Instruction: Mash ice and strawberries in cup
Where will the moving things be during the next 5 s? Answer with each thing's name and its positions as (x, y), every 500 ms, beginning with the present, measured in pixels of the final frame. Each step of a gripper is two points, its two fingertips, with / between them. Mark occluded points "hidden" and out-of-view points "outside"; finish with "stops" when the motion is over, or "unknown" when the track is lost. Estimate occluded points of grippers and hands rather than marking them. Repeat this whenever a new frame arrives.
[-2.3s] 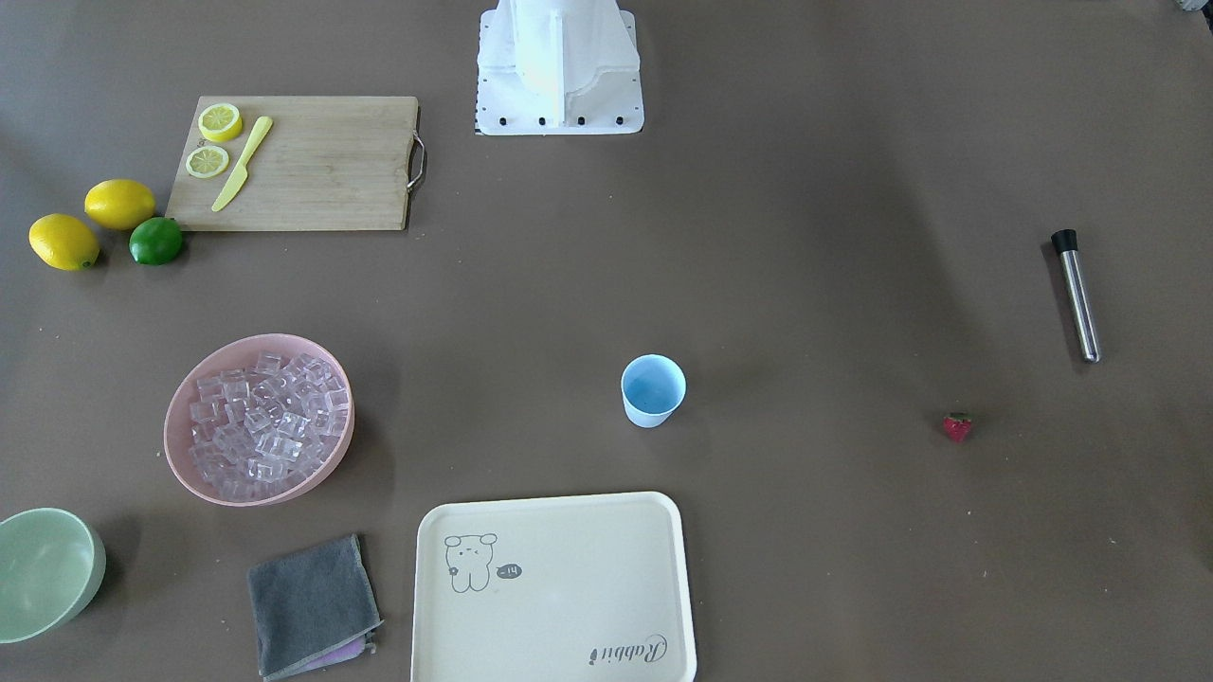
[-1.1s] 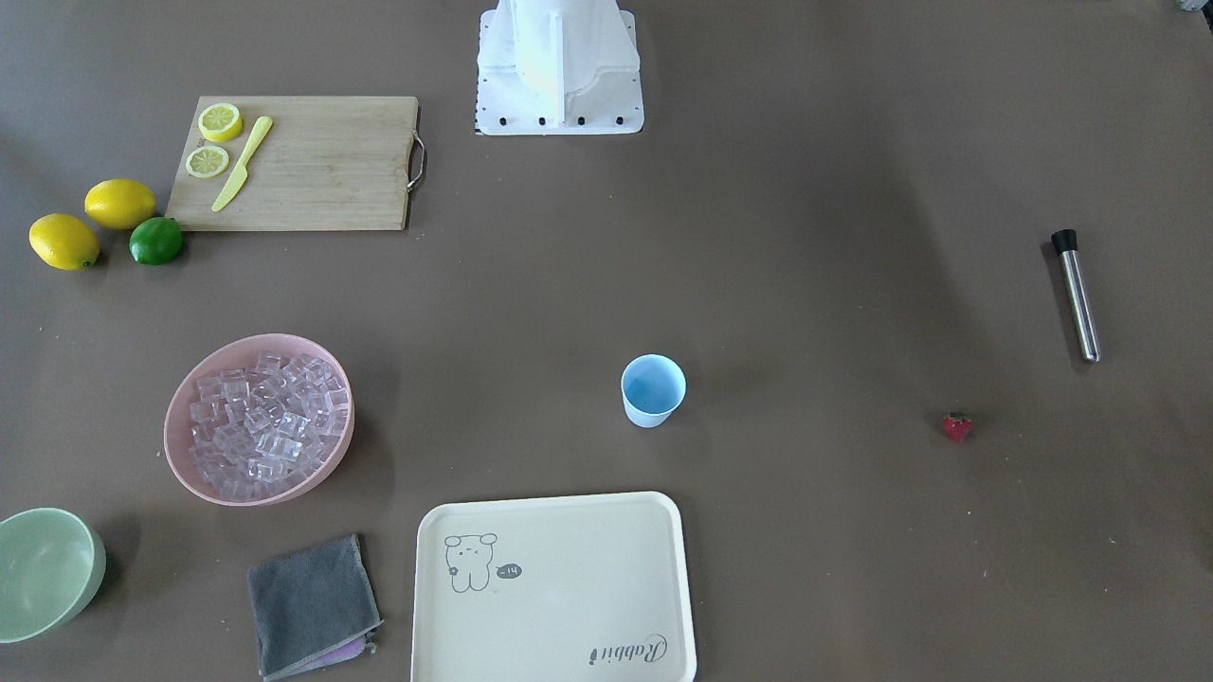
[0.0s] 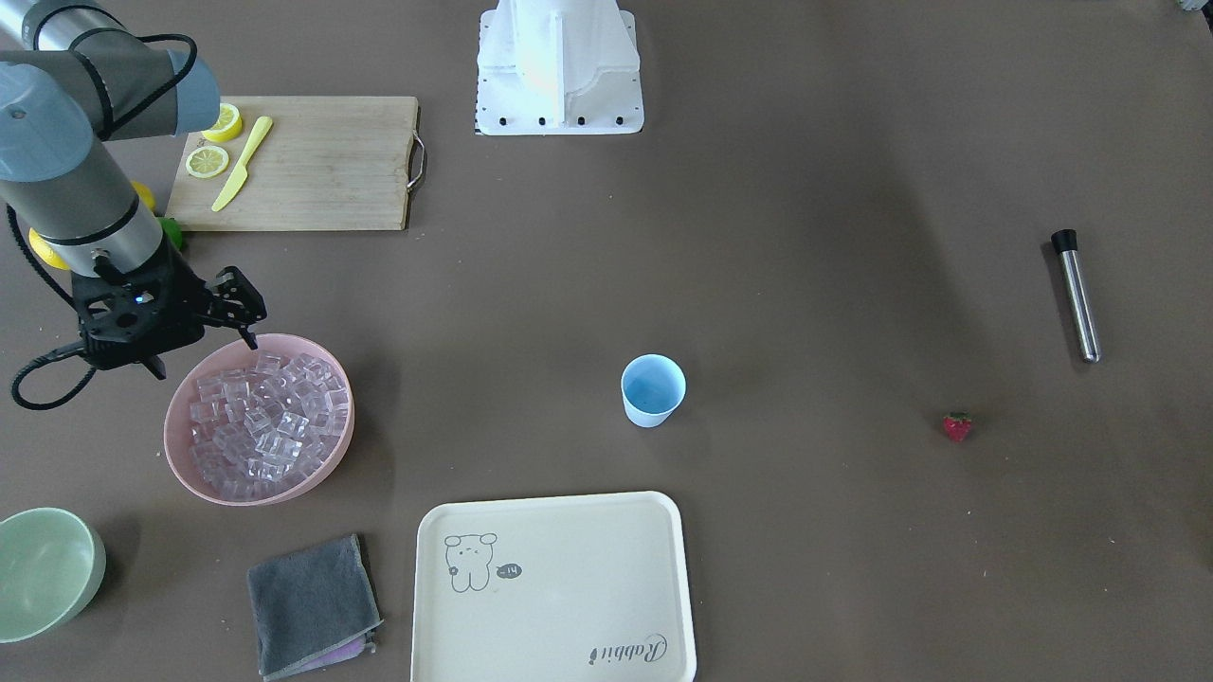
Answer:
robot's right gripper: (250, 346)/(166, 373) (277, 352)/(203, 388) (271, 375)/(205, 411) (255, 390)/(197, 420) (246, 387)/(183, 417) (256, 383)/(184, 415) (257, 382)/(183, 409) (270, 379)/(201, 401) (263, 382)/(206, 400) (251, 386)/(206, 401) (240, 391)/(208, 401)

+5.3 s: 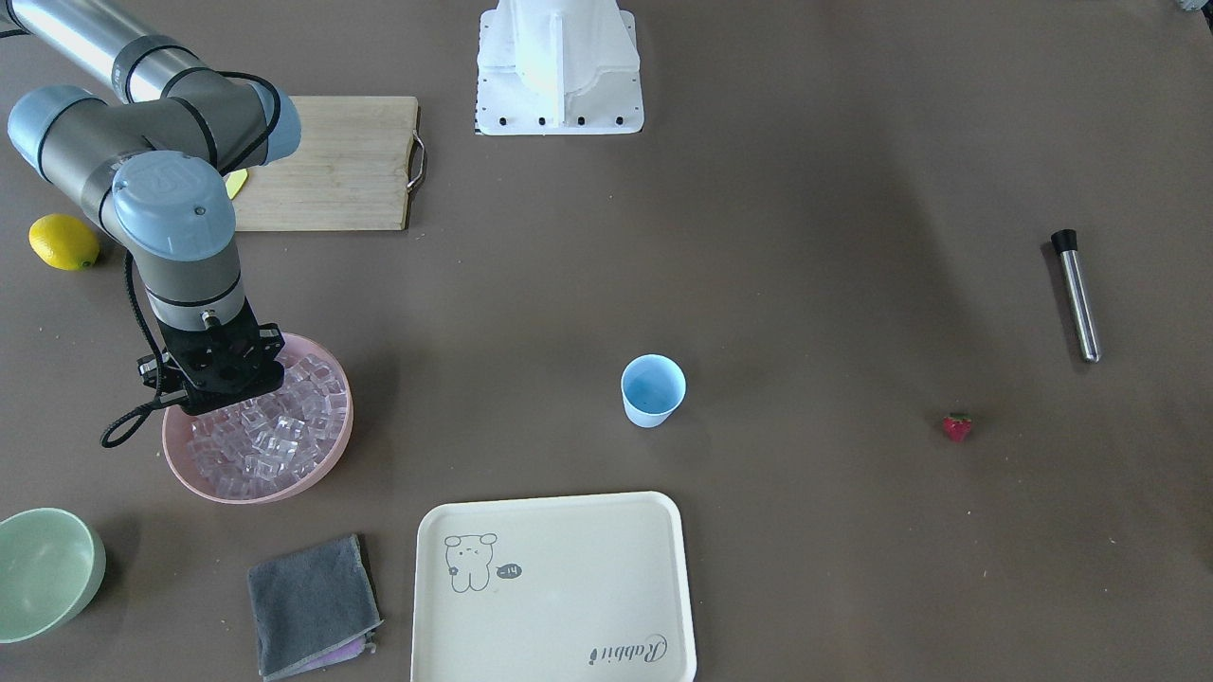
clear ice cube: (252, 404) (258, 395) (311, 390) (483, 395) (585, 388) (636, 370) (645, 379) (648, 392) stops
robot's right gripper: (239, 391)/(215, 399) (245, 388)/(225, 395) (311, 386)/(290, 392) (497, 386)/(477, 393) (616, 389)/(598, 395) (651, 368)/(634, 374) (659, 364)/(642, 370) (666, 369)/(635, 381) (675, 362)/(611, 387) (574, 387)/(510, 413) (399, 398)/(333, 427)

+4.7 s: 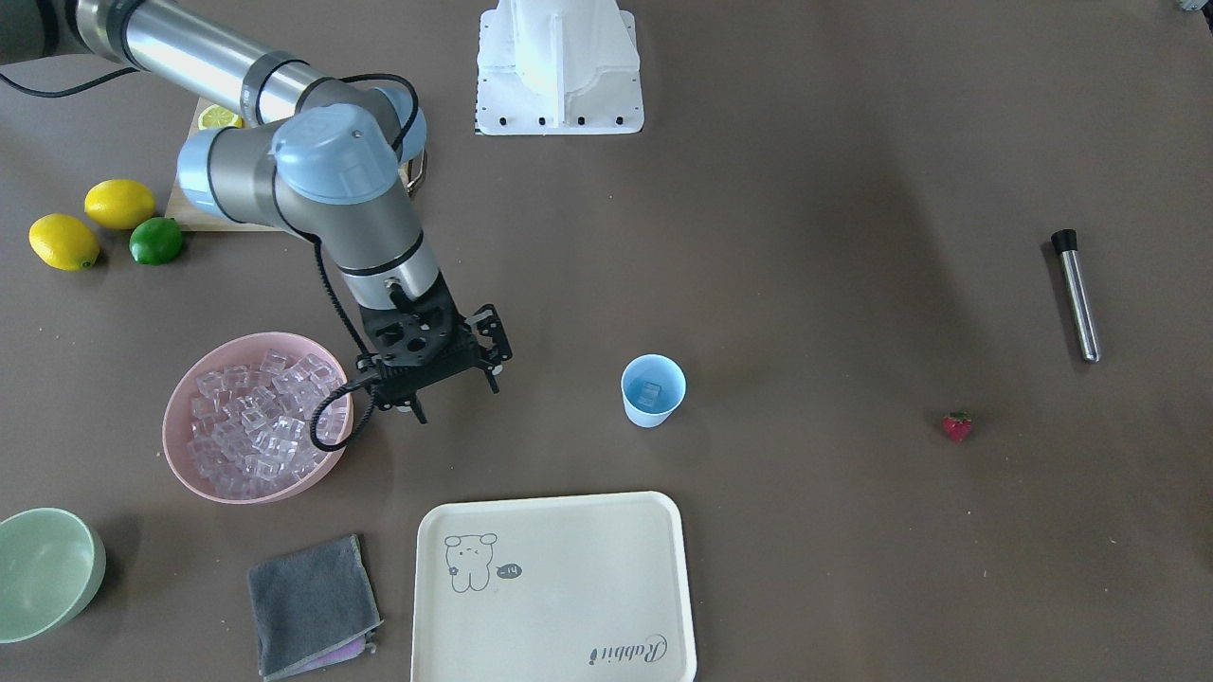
clear ice cube: (281, 451) (281, 451) (281, 451) (281, 451) (281, 451) (281, 451) (279, 450) (276, 448) (273, 446) (327, 434) (449, 409)
robot's right gripper: (499, 390)/(434, 418) (348, 402)/(281, 430) (277, 397)/(210, 424) (289, 404)/(225, 432) (310, 428)/(248, 454) (315, 438)/(260, 460) (310, 442)/(265, 460) (297, 443)/(263, 457) (296, 443)/(269, 454) (291, 434)/(263, 445) (400, 404)/(372, 414)

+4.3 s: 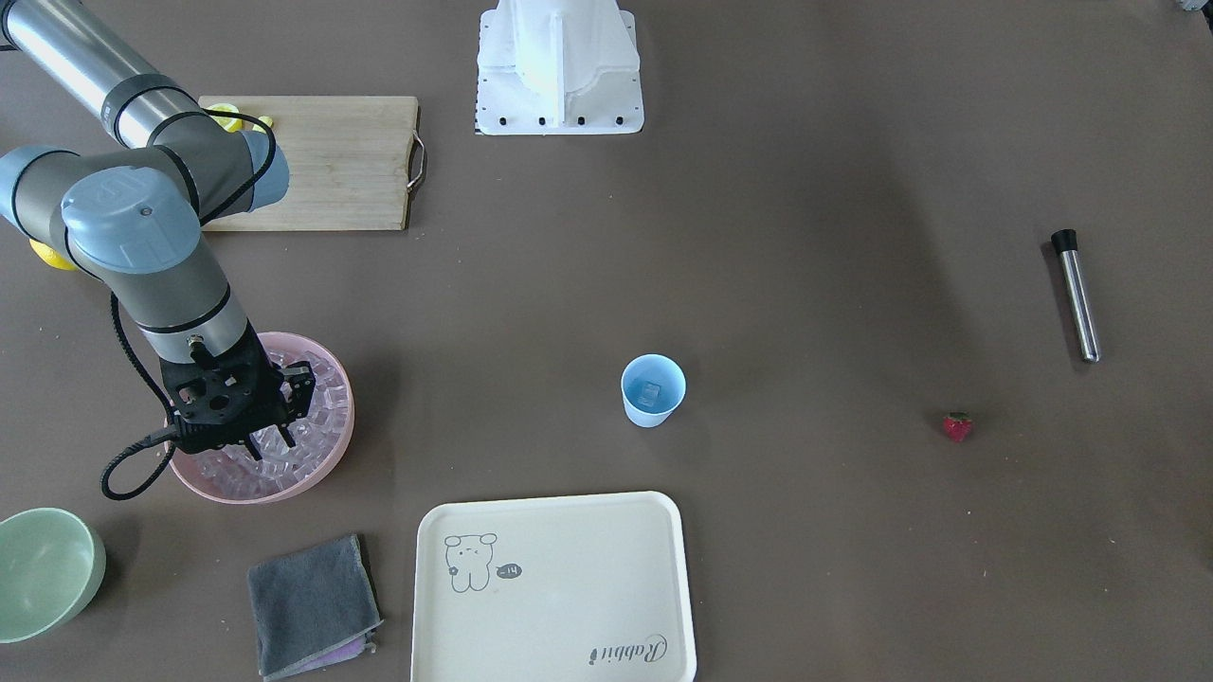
clear ice cube: (271, 445) (394, 420) (517, 396) (639, 371) (662, 369) (660, 388) (658, 398) stops
robot's right gripper: (292, 443)/(264, 454) (324, 420)/(296, 431) (510, 389)/(482, 397) (661, 368)/(635, 376) (679, 368)/(655, 376) (679, 367)/(642, 379) (624, 364)/(555, 386) (404, 382)/(331, 414) (280, 405)/(208, 443) (279, 424)/(219, 464) (290, 420)/(239, 461)

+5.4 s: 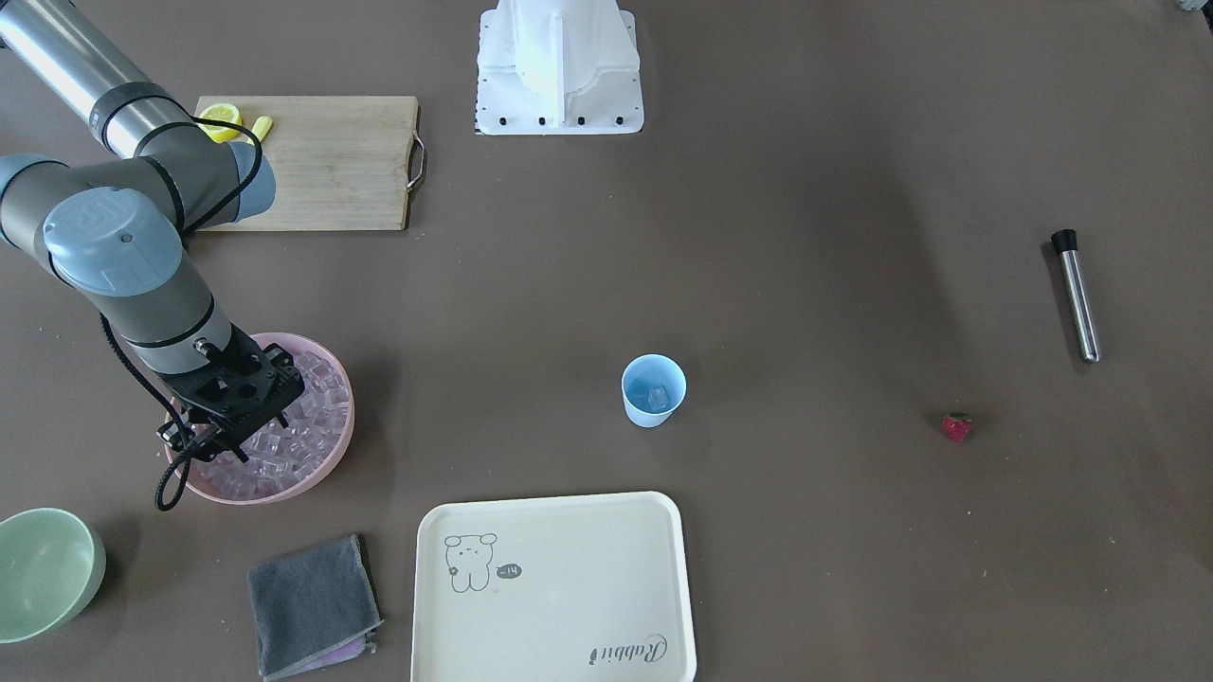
clear ice cube: (269, 441) (272, 440) (275, 438) (278, 436) (384, 413) (505, 387) (627, 361) (655, 364) (648, 377) (641, 391) (641, 392)
robot's right gripper: (285, 424)/(246, 457) (282, 428)/(253, 453) (279, 432)/(262, 447) (286, 433)/(268, 447) (437, 401)/(418, 412) (639, 348)/(620, 356) (671, 349)/(652, 357) (666, 363)/(647, 370) (668, 365)/(637, 376) (604, 360)/(534, 387) (398, 388)/(320, 427)

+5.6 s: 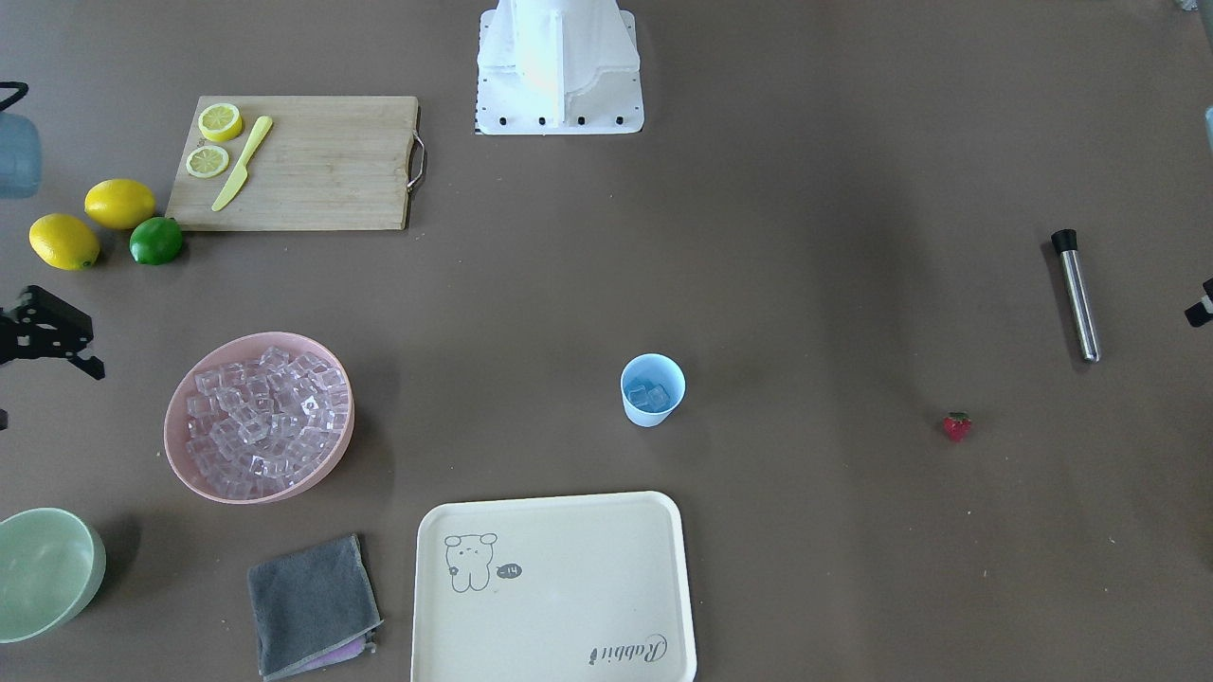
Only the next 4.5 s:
robot's left gripper: outside/(1192, 321) (1182, 365)/(1117, 361) (1167, 392)/(1097, 392) (1170, 401)/(1097, 403) (1137, 397)/(1065, 397) (1057, 390)/(989, 385) (1039, 398)/(970, 390) (1032, 413)/(962, 405) (1012, 425)/(944, 414) (1003, 431)/(939, 421)
robot's right gripper: (102, 374)/(15, 420) outside outside outside outside outside stops

